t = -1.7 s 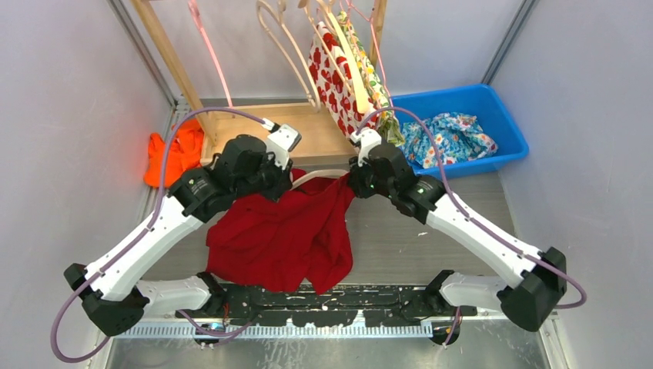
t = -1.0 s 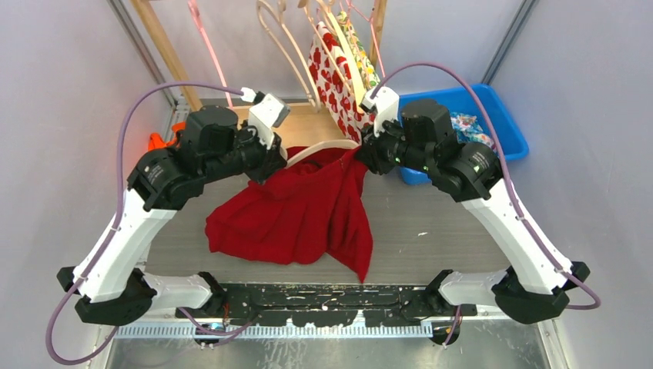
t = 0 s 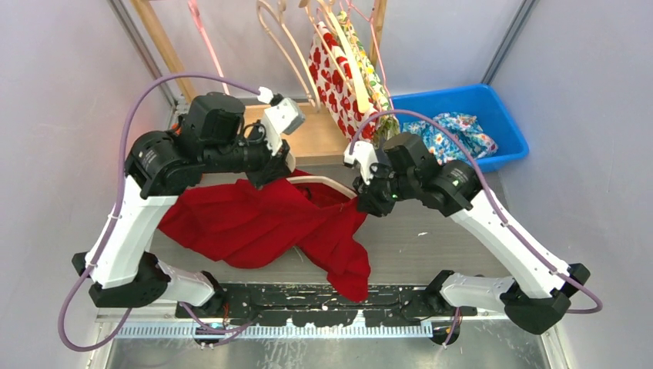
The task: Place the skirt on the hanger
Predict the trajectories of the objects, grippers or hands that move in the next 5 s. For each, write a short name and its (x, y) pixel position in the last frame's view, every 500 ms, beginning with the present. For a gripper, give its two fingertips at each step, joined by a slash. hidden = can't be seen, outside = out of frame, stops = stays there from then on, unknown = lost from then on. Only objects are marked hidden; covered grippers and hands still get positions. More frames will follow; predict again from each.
red skirt: (271, 224) (280, 235) (288, 246) (290, 253) (297, 255) (307, 248) stops
beige hanger: (284, 184) (296, 199) (307, 212) (310, 218) (313, 220) (318, 215) (323, 216) stops
robot's left gripper: (291, 170)/(293, 174) (318, 200)/(319, 203) (317, 205)/(318, 208) (317, 216)/(318, 218) (322, 207)/(323, 208) (331, 197)/(331, 199) (333, 197)/(334, 199) (331, 198)/(331, 200) (333, 202)/(333, 203) stops
robot's right gripper: (356, 208)/(358, 204) (316, 179)/(316, 178) (300, 193)/(300, 192) (304, 214)/(311, 201) (329, 205)/(348, 192) (354, 194)/(379, 181) (336, 196)/(348, 187) (327, 199)/(334, 192) (332, 192)/(339, 184) (332, 192)/(339, 185) (329, 191)/(330, 190)

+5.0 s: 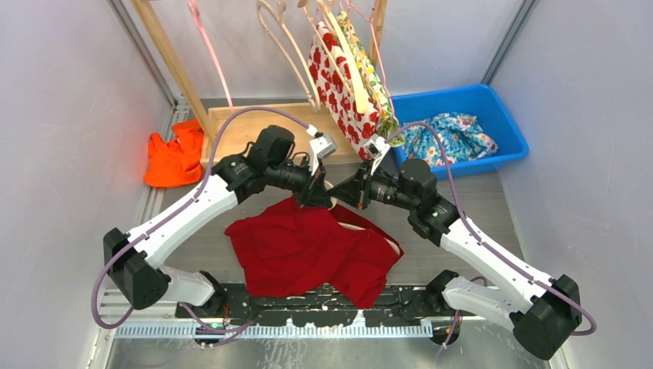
red skirt: (311, 250) (314, 249) (318, 248) (318, 248) (317, 246) (312, 238) (307, 229) (299, 223) (293, 221) stops
beige hanger: (323, 218) (330, 221) (340, 227) (340, 229) (340, 229) (336, 220) (331, 212) stops
robot's left gripper: (332, 203)/(333, 205) (314, 183)/(319, 188) (276, 215)/(289, 216) (266, 219)/(287, 214) (266, 226)/(292, 213) (260, 211)/(279, 201) (257, 211)/(278, 203) (291, 230)/(315, 232) (314, 254)/(337, 266) (330, 261)/(350, 279) (338, 267)/(350, 280)
robot's right gripper: (329, 191)/(329, 190) (335, 194)/(336, 193) (345, 196)/(346, 195) (345, 199)/(346, 198) (344, 201)/(345, 200) (343, 196)/(344, 196) (342, 175)/(343, 175) (333, 176)/(334, 176) (337, 180)/(338, 180) stops

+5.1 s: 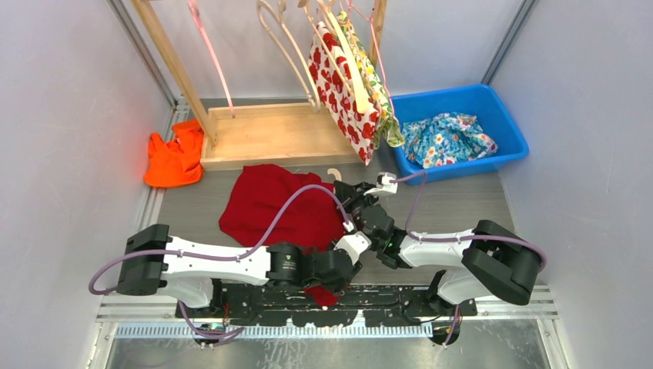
red skirt: (293, 221) (292, 221) (298, 230) (301, 236) (288, 230) (293, 226) (290, 214) (287, 199) (285, 190) (287, 198) (295, 206)
beige hanger: (329, 211) (325, 211) (322, 210) (316, 203) (300, 184) (288, 176) (284, 169) (283, 160) (280, 157) (280, 164) (283, 166)
robot's left gripper: (340, 269)/(349, 279) (343, 270)/(344, 271) (343, 244)/(343, 245) (309, 195)/(310, 195) (298, 161)/(299, 161) (280, 179)/(281, 180) (268, 176)/(269, 177) (256, 182)/(257, 182) (254, 186)/(255, 186) (270, 198)/(274, 198) (258, 189)/(264, 190)
robot's right gripper: (337, 181)/(338, 182) (331, 182)/(332, 182) (326, 184)/(327, 184) (326, 179)/(327, 179) (312, 157)/(313, 156) (291, 146)/(292, 146) (290, 136)/(291, 135) (295, 135)/(297, 135) (293, 133)/(294, 133) (289, 142)/(290, 141) (292, 143)/(293, 142)

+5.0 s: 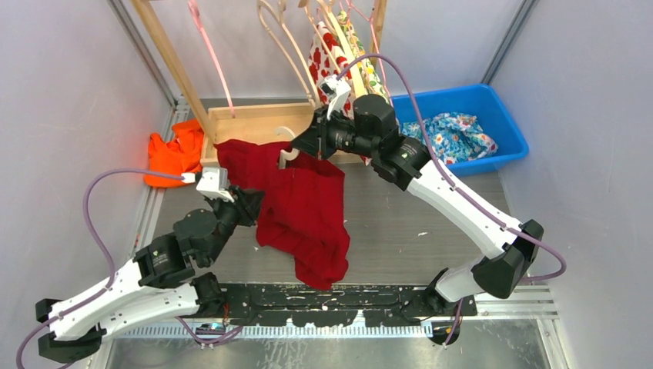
red skirt: (295, 206) (303, 199) (313, 194) (325, 201) (338, 227) (348, 230) (352, 231) stops
beige hanger: (283, 166) (290, 157) (300, 152) (313, 158) (331, 184) (347, 192) (353, 196) stops
robot's left gripper: (257, 189)/(264, 190) (233, 192)/(242, 191) (217, 197)/(227, 195) (227, 172)/(243, 171) (261, 143)/(286, 143) (285, 113)/(315, 111) (289, 82)/(320, 76) (295, 79)/(328, 73) (290, 78)/(325, 70) (284, 65)/(321, 53) (276, 61)/(308, 47)
robot's right gripper: (292, 143)/(293, 142) (303, 132)/(304, 131) (313, 117)/(314, 116) (331, 132)/(332, 131) (345, 162)/(346, 161) (366, 170)/(367, 169) (372, 176)/(374, 176) stops

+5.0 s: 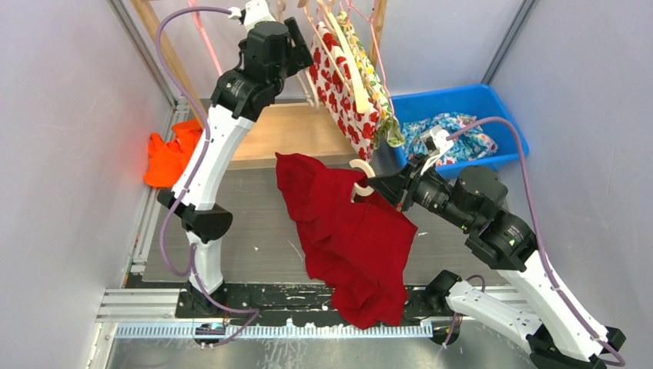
red skirt: (350, 235) (349, 235) (346, 237) (343, 238) (336, 245) stops
beige hanger: (351, 200) (349, 200) (345, 199) (341, 199) (330, 203) (323, 205) (321, 206) stops
beige hanger: (286, 50) (273, 53) (243, 54) (243, 54) (230, 56) (226, 57) (233, 56) (230, 56) (234, 55) stops
pink hanger: (211, 53) (211, 53) (211, 54) (211, 55) (194, 57) (209, 57) (213, 55) (203, 57) (206, 56) (211, 54) (212, 55)
robot's left gripper: (277, 60)/(305, 48) (267, 57)/(274, 53) (225, 64)/(236, 58) (221, 82)/(245, 70) (194, 126)/(219, 114) (215, 178)/(238, 170) (245, 198)/(271, 189) (259, 187)/(285, 176) (259, 189)/(285, 177) (269, 195)/(287, 184) (279, 187)/(282, 186)
robot's right gripper: (369, 178)/(370, 178) (367, 178)/(369, 177) (364, 178)/(365, 177) (357, 177)/(359, 176) (344, 181)/(345, 180) (336, 183)/(337, 182) (332, 184)/(333, 183) (332, 184)/(333, 184) (332, 185)/(333, 184) (332, 186)/(333, 185) (331, 191)/(331, 191)

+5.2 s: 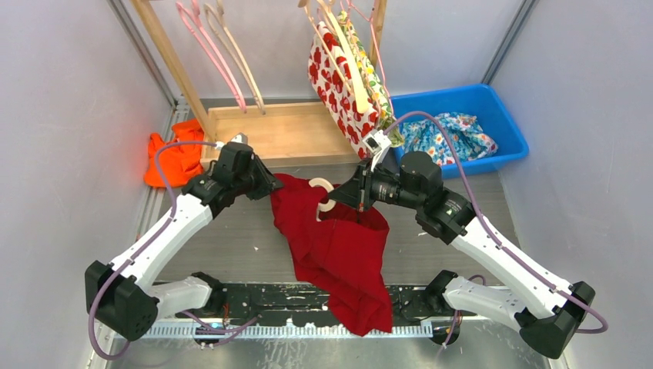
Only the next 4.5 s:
beige hanger: (322, 212) (319, 210) (313, 205) (312, 201) (312, 203) (312, 204) (314, 205) stops
robot's left gripper: (277, 187)/(280, 185) (270, 186)/(273, 184) (246, 190)/(265, 181) (241, 194)/(263, 185) (241, 196)/(263, 186) (240, 198)/(263, 188) (239, 194)/(262, 185) (230, 199)/(259, 186) (241, 201)/(265, 182) (249, 201)/(264, 185)
robot's right gripper: (330, 192)/(331, 191) (330, 192)/(330, 191) (321, 182)/(322, 182) (316, 174)/(317, 174) (317, 179)/(318, 179) (317, 181)/(318, 181) (321, 185)/(322, 185) stops

